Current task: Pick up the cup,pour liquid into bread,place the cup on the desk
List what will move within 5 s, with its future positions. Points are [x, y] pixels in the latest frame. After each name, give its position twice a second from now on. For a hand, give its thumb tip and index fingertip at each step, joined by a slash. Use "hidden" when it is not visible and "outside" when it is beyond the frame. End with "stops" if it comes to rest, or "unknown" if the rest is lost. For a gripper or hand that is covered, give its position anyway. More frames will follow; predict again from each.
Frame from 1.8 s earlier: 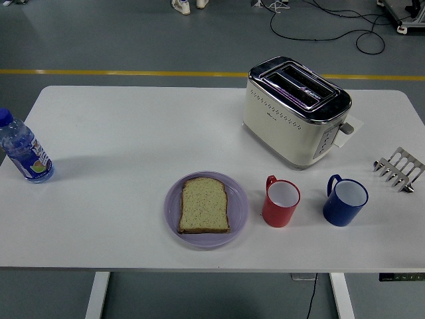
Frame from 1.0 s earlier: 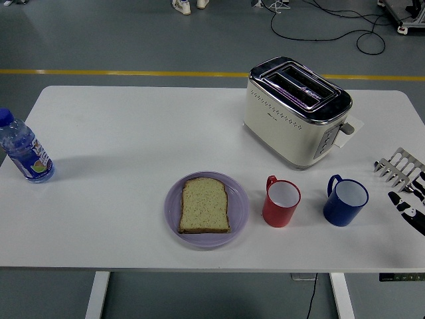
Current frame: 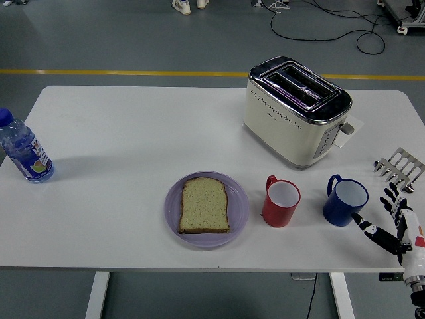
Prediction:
blue mug: [345, 201] [345, 201] [345, 201] [345, 201] [345, 201] [345, 201] [346, 201] [347, 200] [350, 200] [355, 196] [363, 183]
five-fingered robot hand: [353, 215]/[391, 184] [345, 212]/[382, 180] [335, 208]/[374, 178] [329, 205]/[369, 177] [324, 204]/[364, 177] [322, 202]/[362, 175] [323, 198]/[361, 173] [326, 197]/[358, 178] [328, 196]/[356, 185] [334, 192]/[361, 182] [342, 181]/[370, 170]

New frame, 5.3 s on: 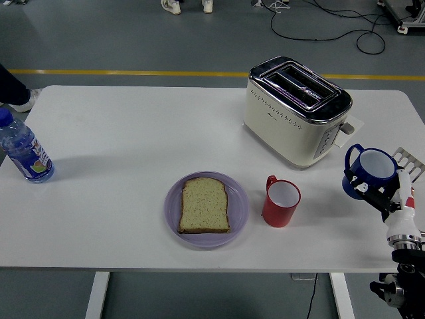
blue mug: [369, 173] [356, 153] [335, 148] [306, 149] [280, 138] [260, 132] [242, 139] [238, 143] [244, 134] [262, 117] [315, 98]
five-fingered robot hand: [346, 171]/[375, 160] [332, 154]/[361, 138] [311, 153]/[337, 132] [283, 160]/[305, 131] [260, 159]/[276, 120] [247, 153]/[246, 113] [239, 160]/[223, 128] [238, 166]/[217, 136] [237, 157]/[229, 121] [244, 137]/[258, 95] [288, 106]/[320, 74]

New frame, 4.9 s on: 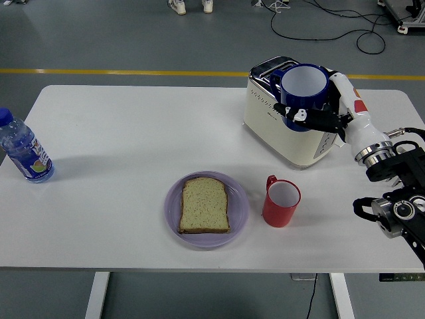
blue mug: [302, 96] [365, 103] [383, 136] [365, 170] [355, 183] [353, 193] [349, 197] [344, 199] stops
five-fingered robot hand: [276, 106]/[307, 72] [337, 106]/[374, 83] [356, 138]/[391, 120] [341, 171]/[372, 158] [332, 184]/[361, 170] [330, 192]/[359, 179] [327, 196]/[355, 182] [322, 198]/[350, 183] [322, 199]/[351, 184] [322, 199]/[350, 182] [324, 199]/[350, 175]

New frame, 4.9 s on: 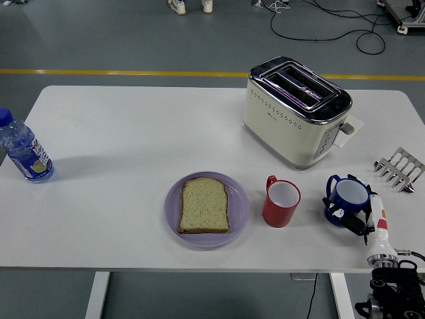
five-fingered robot hand: [324, 199]/[349, 175] [322, 199]/[352, 173] [321, 199]/[354, 169] [320, 201]/[355, 170] [325, 187]/[362, 151] [373, 162]/[389, 121] [397, 145]/[397, 124] [409, 142]/[404, 135] [411, 144]/[406, 136] [415, 147]/[411, 139] [417, 149]/[414, 141]

